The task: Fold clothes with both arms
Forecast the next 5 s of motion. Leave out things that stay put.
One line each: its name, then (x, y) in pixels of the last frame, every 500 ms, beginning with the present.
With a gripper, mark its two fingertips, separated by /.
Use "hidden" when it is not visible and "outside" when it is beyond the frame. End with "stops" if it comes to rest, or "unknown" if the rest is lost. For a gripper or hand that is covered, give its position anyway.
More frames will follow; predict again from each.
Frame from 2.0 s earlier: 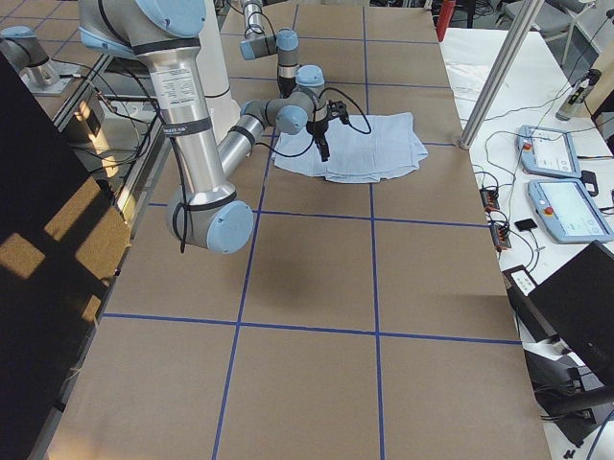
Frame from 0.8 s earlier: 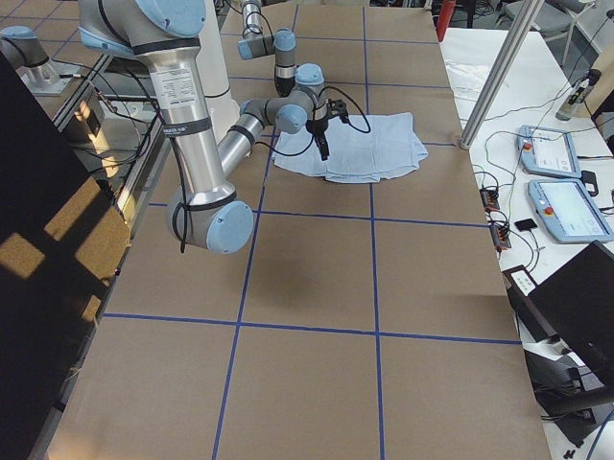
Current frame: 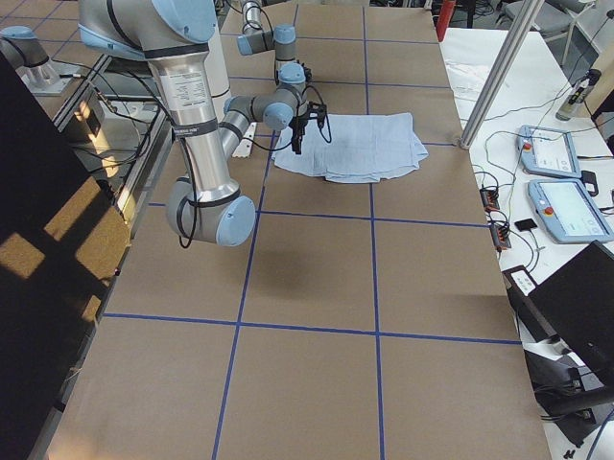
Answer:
light blue shirt: (350, 147) (350, 147) (350, 147) (350, 147) (350, 147) (350, 147) (350, 147) (343, 145) (335, 143) (328, 141) (326, 140)
robot's left gripper: (287, 117)/(287, 117) (288, 117)/(288, 117) (288, 117)/(288, 117) (288, 117)/(288, 117) (288, 117)/(288, 117) (288, 117)/(288, 117) (288, 117)/(288, 117) (288, 117)/(288, 117) (285, 110)/(285, 110) (272, 95)/(272, 95) (256, 79)/(256, 79)
robot's right gripper: (302, 136)/(298, 154) (295, 141)/(284, 156) (295, 146)/(281, 159) (286, 150)/(272, 162) (284, 150)/(270, 161) (283, 152)/(275, 159) (282, 154)/(278, 157) (282, 152)/(282, 153) (279, 145)/(279, 145) (262, 127)/(262, 127) (254, 107)/(253, 107)

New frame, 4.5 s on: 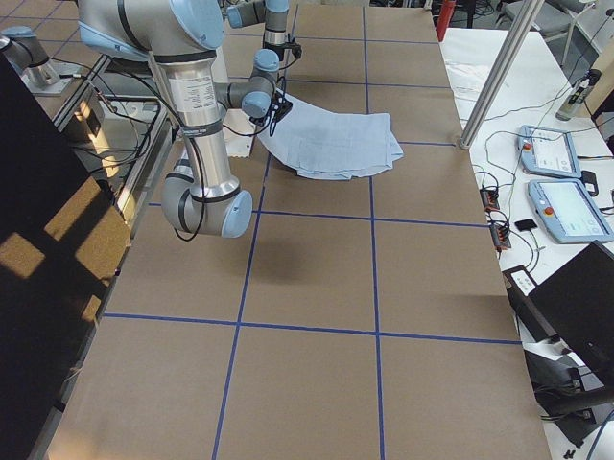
robot's left gripper: (272, 95)/(272, 95) (256, 79)/(256, 79) (263, 76)/(263, 76) (304, 78)/(304, 78) (339, 94)/(339, 95) (350, 98)/(350, 98) (353, 104)/(353, 104) (355, 100)/(359, 102) (363, 81)/(370, 85) (371, 51)/(374, 56) (379, 8)/(376, 17)
robot's right gripper: (262, 127)/(262, 127) (254, 107)/(253, 107) (271, 101)/(271, 101) (299, 103)/(299, 104) (329, 111)/(329, 111) (351, 120)/(351, 121) (357, 124)/(357, 125) (364, 118)/(359, 129) (371, 114)/(365, 133) (392, 149)/(395, 170) (394, 203)/(404, 225)

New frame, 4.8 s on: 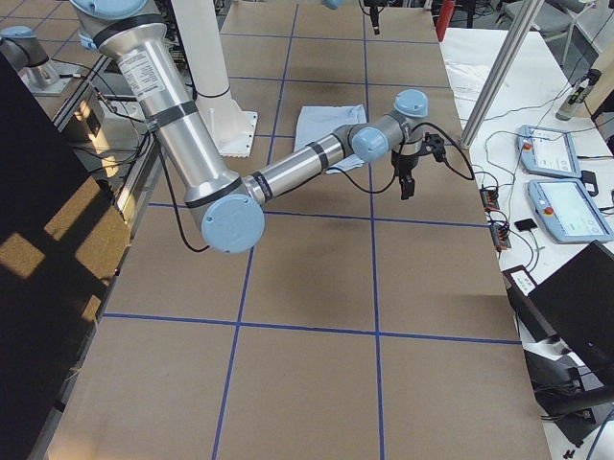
robot's left gripper: (377, 28)/(377, 35) outside outside outside outside outside stops
robot's right gripper: (397, 178)/(404, 199) (382, 232)/(395, 257) (361, 256)/(371, 286) (357, 276)/(365, 307) (357, 289)/(364, 321) (356, 294)/(360, 328) (355, 293)/(352, 327) (347, 298)/(342, 332) stops

